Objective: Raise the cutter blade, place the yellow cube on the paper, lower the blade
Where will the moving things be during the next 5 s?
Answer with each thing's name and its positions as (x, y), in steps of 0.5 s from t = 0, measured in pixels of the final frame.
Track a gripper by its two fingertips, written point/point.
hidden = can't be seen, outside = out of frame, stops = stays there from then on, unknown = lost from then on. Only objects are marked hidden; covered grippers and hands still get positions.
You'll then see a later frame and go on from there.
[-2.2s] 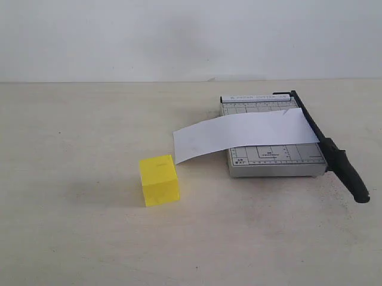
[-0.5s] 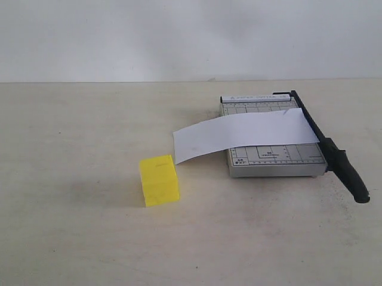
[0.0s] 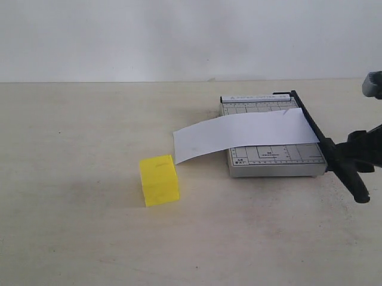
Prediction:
black cutter blade with handle: (331, 150) (331, 150) (331, 150) (336, 131) (343, 105) (344, 97) stops
robot's right gripper: (353, 143)/outside (346, 166)/(375, 168) (354, 169)/(367, 170) (368, 129)/outside outside outside outside outside outside outside outside

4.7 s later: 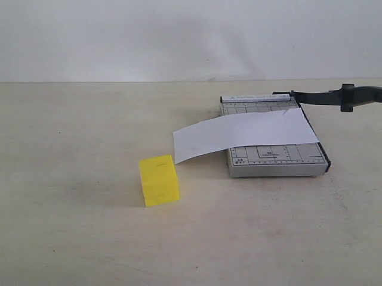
white paper strip: (245, 132) (245, 132) (245, 132) (245, 132) (252, 131) (260, 129) stops
robot's left gripper: outside outside (157, 77)/(159, 77) (247, 122)/(248, 123) (257, 137)/(259, 138) (269, 138)/(271, 139) (273, 129)/(274, 130) (258, 83)/(260, 84) (129, 107)/(131, 107) (110, 133)/(113, 132) (158, 143)/(186, 147)

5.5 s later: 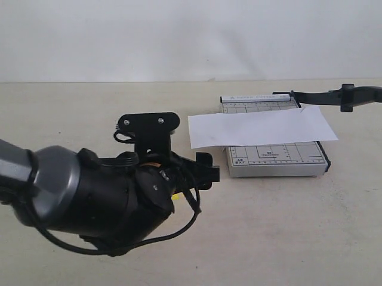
yellow cube: (159, 181) hidden hidden (153, 167) (157, 167) (160, 145) (212, 79) (242, 102) (249, 107) (246, 119) (251, 119)
white paper strip: (260, 127) (260, 127) (260, 127) (260, 127) (260, 127) (260, 127) (260, 127) (260, 127) (260, 127) (262, 128) (268, 128)
robot's left gripper: (150, 162)/(202, 163) (131, 159)/(182, 158) (112, 154)/(165, 143) (130, 162)/(178, 156) (147, 157)/(179, 156) (152, 129)/(184, 134) (196, 70)/(227, 78) (248, 94)/(268, 108) (253, 89)/(271, 104) (250, 108)/(266, 125) (256, 97)/(280, 120)

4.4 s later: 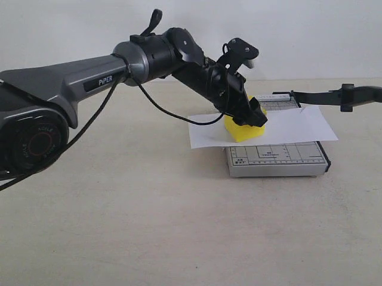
yellow cube: (245, 119) (250, 119) stops
white paper strip: (260, 127) (267, 128) stops
robot's left gripper: (248, 105)/(265, 122) (256, 103)/(273, 123) (258, 90)/(284, 104) (227, 44)/(230, 44) outside outside stops
robot's right gripper: outside outside outside outside outside outside outside outside outside outside (374, 72)/outside

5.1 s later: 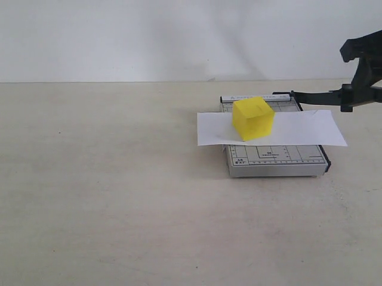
black cutter blade with handle: (344, 97) (344, 97) (343, 103) (336, 130) (332, 146) stops
robot's right gripper: (374, 74)/outside (381, 79)/outside (380, 82)/outside (360, 153)/(374, 154) (352, 168)/(365, 169) (352, 167)/(366, 169) (341, 166)/(367, 169) (359, 65)/outside outside outside outside

